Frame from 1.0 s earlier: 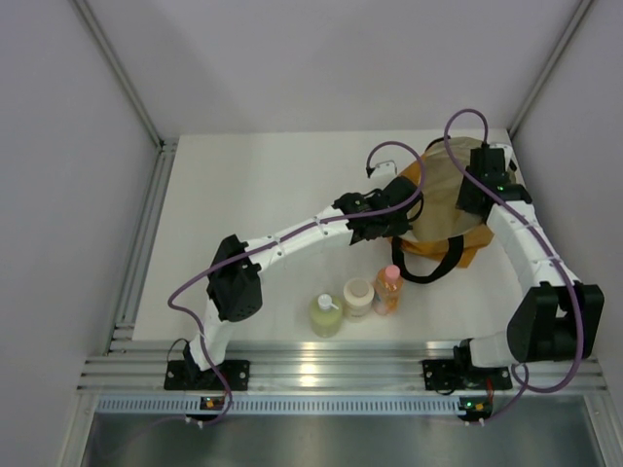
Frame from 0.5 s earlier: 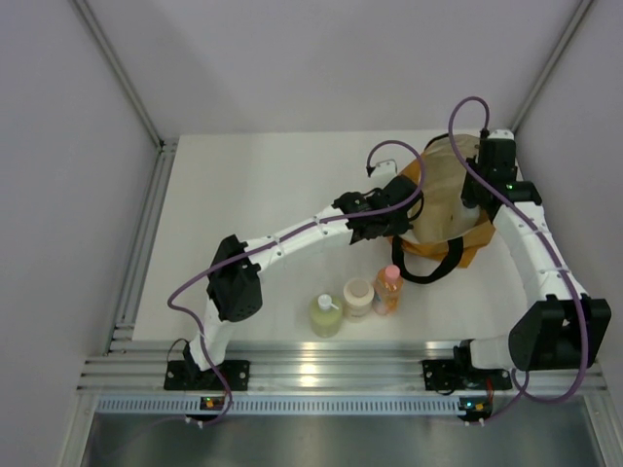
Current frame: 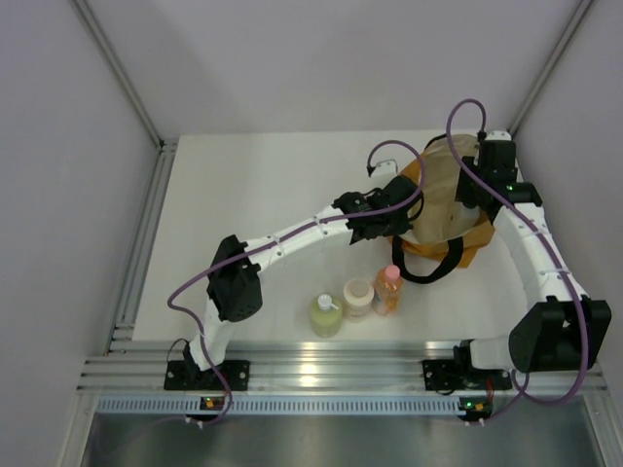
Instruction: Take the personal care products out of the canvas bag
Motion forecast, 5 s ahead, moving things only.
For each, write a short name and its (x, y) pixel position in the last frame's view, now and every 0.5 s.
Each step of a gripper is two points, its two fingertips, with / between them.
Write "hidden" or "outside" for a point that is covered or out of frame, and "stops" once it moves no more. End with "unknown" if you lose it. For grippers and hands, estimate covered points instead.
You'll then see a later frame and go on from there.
white bottle with black cap: (467, 214) (467, 214) (467, 214) (466, 207) (464, 193) (458, 172) (458, 178) (438, 197) (384, 216) (360, 233) (343, 253)
robot's left gripper: (401, 225)/(401, 225) (400, 223)/(401, 223) (400, 223)/(401, 223) (400, 223)/(401, 222) (401, 219)/(402, 219) (397, 212)/(406, 211) (385, 198)/(422, 189) (316, 155)/(352, 139) (238, 176)/(274, 159) (206, 208)/(245, 196) (192, 224)/(232, 213)
robot's right gripper: (464, 192)/(481, 194) (458, 205)/(481, 205) (454, 211)/(471, 210) (459, 199)/(476, 199) (462, 179)/(480, 180) (462, 155)/(482, 154) (466, 171)/(487, 168) (444, 188)/(462, 182) (383, 210)/(396, 195) (356, 230)/(361, 213) (340, 252)/(339, 236)

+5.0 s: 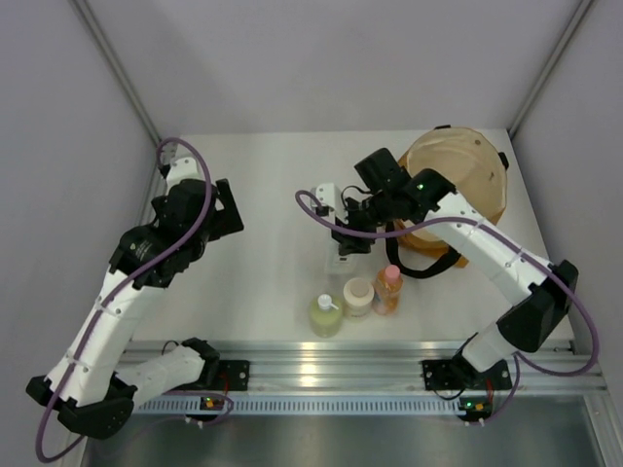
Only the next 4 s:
white bottle with black cap: (343, 253) (337, 262) stops
robot's left gripper: (192, 224)/(232, 213) (194, 230)/(233, 219) (195, 230)/(235, 219) (197, 230)/(237, 219) (200, 210)/(241, 199) (197, 187)/(240, 178) (165, 194)/(209, 181) (146, 233)/(188, 215) (148, 243)/(190, 225)
robot's right gripper: (339, 252)/(339, 236) (334, 266)/(333, 251) (330, 270)/(328, 255) (326, 267)/(323, 234) (336, 223)/(351, 184) (403, 165)/(445, 153) (469, 185)/(521, 183) (490, 225)/(543, 228) (498, 233)/(551, 237)

